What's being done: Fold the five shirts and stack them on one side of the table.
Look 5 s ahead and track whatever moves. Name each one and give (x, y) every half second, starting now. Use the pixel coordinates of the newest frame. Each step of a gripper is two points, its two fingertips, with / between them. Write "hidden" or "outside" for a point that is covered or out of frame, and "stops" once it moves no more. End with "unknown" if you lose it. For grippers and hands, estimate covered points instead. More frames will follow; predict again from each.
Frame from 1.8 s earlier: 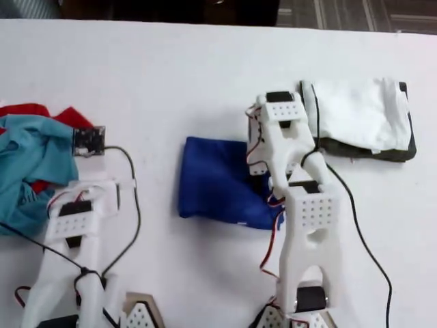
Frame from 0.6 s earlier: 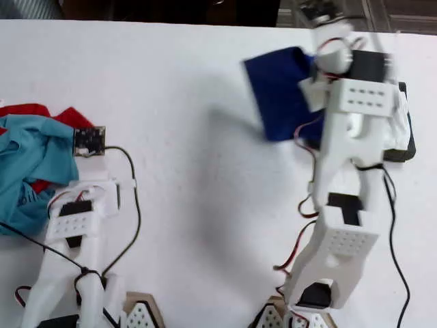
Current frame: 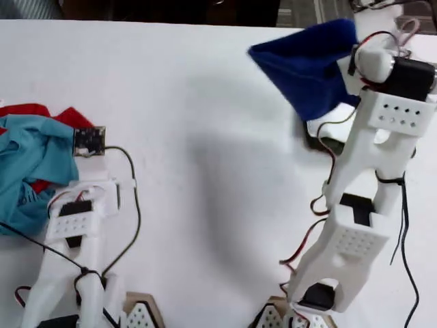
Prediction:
blue shirt: (325, 72) (329, 95) (344, 98) (360, 102) (363, 103) stops
right gripper: (352, 77)/(358, 77) (357, 94)/(363, 95) (373, 99)/(379, 100) (389, 103)/(396, 104) (383, 103)/(400, 105) (348, 101)/(365, 102) (372, 101)/(382, 102) (393, 100)/(401, 102) (374, 103)/(385, 105) (367, 109)/(379, 112) (371, 104)/(383, 107)

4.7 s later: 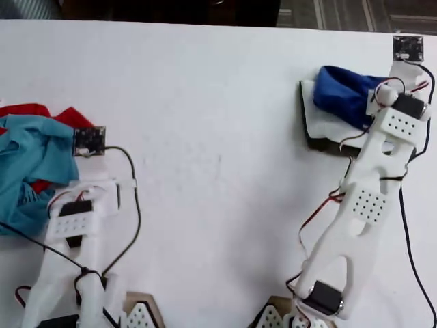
right gripper: (369, 112)/(382, 115) (372, 99)/(384, 102) (375, 87)/(385, 89) (384, 82)/(393, 85) (394, 80)/(403, 83) (404, 77)/(412, 81) (399, 84)/(407, 88) (393, 91)/(402, 95) (364, 93)/(373, 96) (318, 92)/(328, 93) (303, 99)/(312, 98)

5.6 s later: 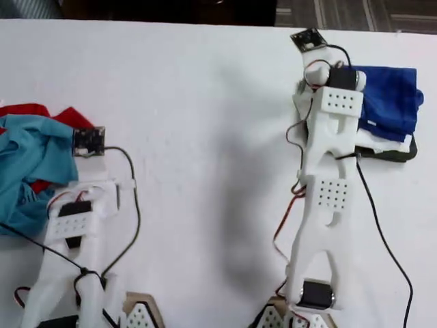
right gripper: (313, 115)/(321, 113) (305, 105)/(314, 102) (320, 109)/(328, 107) (321, 115)/(329, 112) (322, 118)/(330, 115) (322, 115)/(329, 112) (323, 112)/(329, 109) (323, 111)/(329, 109) (324, 109)/(330, 106) (326, 111)/(332, 108) (330, 114)/(336, 110)

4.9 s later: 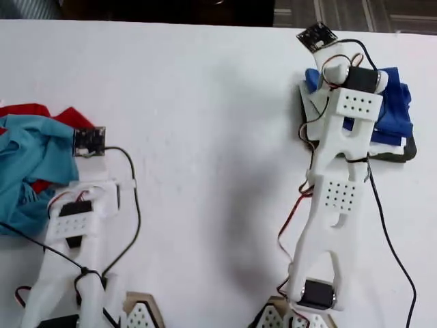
blue shirt: (363, 103) (363, 106) (358, 111) (356, 112) (354, 113) (352, 114) (352, 114) (352, 114) (359, 114) (365, 115) (365, 115)
right gripper: (328, 113)/(334, 110) (337, 114)/(343, 111) (332, 123)/(338, 120) (332, 115)/(338, 112) (332, 107)/(339, 104) (326, 127)/(334, 123) (332, 122)/(340, 117) (361, 109)/(370, 107) (372, 107)/(380, 106) (379, 107)/(388, 107) (392, 107)/(400, 109)

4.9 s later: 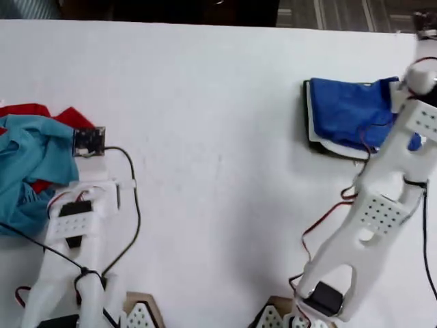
teal printed shirt: (34, 169) (34, 169) (34, 169) (34, 169) (34, 169) (34, 169) (34, 169) (34, 169) (81, 179) (127, 188) (143, 189)
left gripper: (91, 193)/(99, 193) (91, 193)/(99, 193) (91, 193)/(99, 193) (91, 193)/(99, 193) (71, 180)/(83, 179) (38, 157)/(56, 156) (12, 138)/(31, 136) (9, 133)/(15, 131) (81, 136)/(87, 137) (152, 139)/(158, 142) (125, 134)/(136, 138)
right gripper: (392, 107)/(400, 109) outside (350, 180)/(357, 182) (311, 215)/(318, 215) (308, 222)/(315, 221) stops

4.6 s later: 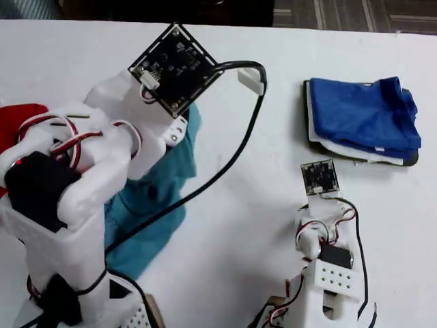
teal printed shirt: (137, 190) (145, 189) (153, 189) (154, 189) (154, 189) (155, 188) (157, 188) (167, 184) (181, 179) (184, 178) (185, 177)
left gripper: (167, 139)/(173, 143) (115, 132)/(127, 136) (64, 125)/(80, 129) outside outside outside outside outside outside outside (26, 191)/(41, 188)
right gripper: (307, 222)/(314, 221) (307, 222)/(314, 221) (307, 222)/(314, 221) (284, 195)/(294, 191) (188, 159)/(203, 150) (150, 157)/(163, 149) (127, 164)/(137, 158) (132, 153)/(139, 149) (159, 128)/(167, 124) (159, 124)/(169, 118) (152, 132)/(165, 124)

